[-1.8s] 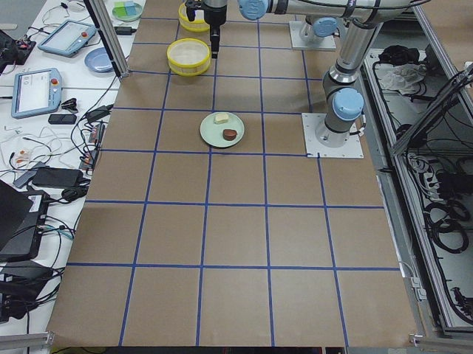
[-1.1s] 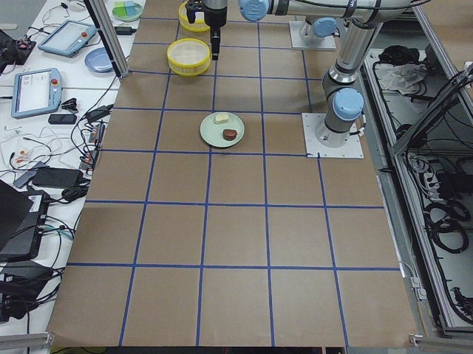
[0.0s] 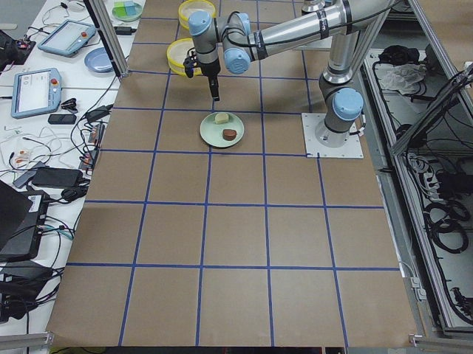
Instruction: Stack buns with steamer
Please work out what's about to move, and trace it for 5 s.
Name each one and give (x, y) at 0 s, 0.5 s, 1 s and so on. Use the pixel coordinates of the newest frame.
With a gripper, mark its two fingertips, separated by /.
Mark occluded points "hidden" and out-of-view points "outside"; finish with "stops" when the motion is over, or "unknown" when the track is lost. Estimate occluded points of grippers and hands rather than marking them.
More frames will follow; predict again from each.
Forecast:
cream bun: (221, 118) (221, 118) (221, 118) (221, 118) (213, 110) (203, 101) (194, 91) (190, 76) (189, 59) stops
yellow steamer tier: (197, 15) (197, 15) (197, 15) (197, 15) (198, 15) (198, 14) (199, 13) (199, 10) (198, 5) stops
robot's left gripper: (218, 100)/(217, 85) (218, 111)/(217, 97) (218, 120)/(216, 107) (223, 125)/(221, 112) (222, 122)/(222, 119) (211, 118)/(211, 117) (194, 91)/(193, 90) (186, 58)/(185, 56) (188, 50)/(187, 48) (191, 55)/(189, 49) (191, 58)/(187, 40)
robot's right gripper: outside outside outside (198, 5)/outside (198, 9)/(198, 4) (198, 8)/(198, 6) (198, 5)/(198, 5) outside stops

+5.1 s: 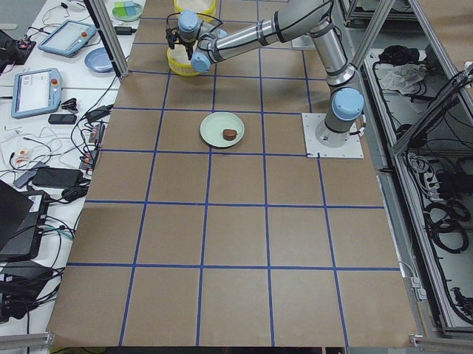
brown bun: (230, 134) (230, 134) (230, 134) (230, 134) (230, 134) (230, 134) (230, 134) (230, 134) (226, 135) (219, 130) (199, 109)
yellow steamer tier: (195, 6) (191, 15) (188, 26) (186, 38) (186, 42) (187, 44) stops
robot's left gripper: (190, 57)/(186, 40) (184, 64)/(183, 48) (181, 88)/(182, 73) (198, 111)/(199, 97) (217, 127)/(218, 112) (226, 133)/(226, 118) (226, 138)/(229, 123) (227, 141)/(230, 126) (224, 141)/(226, 130) (216, 137)/(216, 136) (194, 116)/(194, 115)
robot's right gripper: outside outside (195, 12)/(195, 11) (195, 27)/(196, 26) (196, 32)/(196, 31) (195, 33)/(196, 32) (195, 34)/(196, 33) (196, 34)/(197, 33) (193, 36)/(198, 30) (198, 17)/(205, 8) outside

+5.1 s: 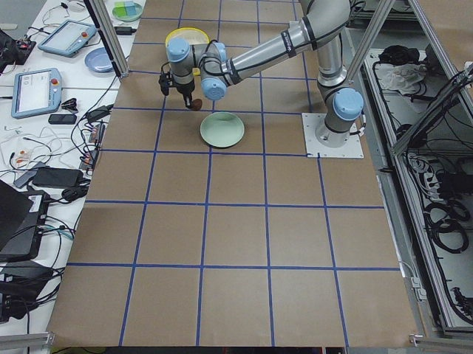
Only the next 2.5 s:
brown bun: (196, 105) (181, 64) (181, 56) (184, 53) stops
robot's left gripper: (191, 109)/(191, 108) (175, 65)/(175, 64) (179, 42)/(179, 40) (185, 44)/(183, 40) (185, 43)/(177, 24) (178, 54)/(177, 36)

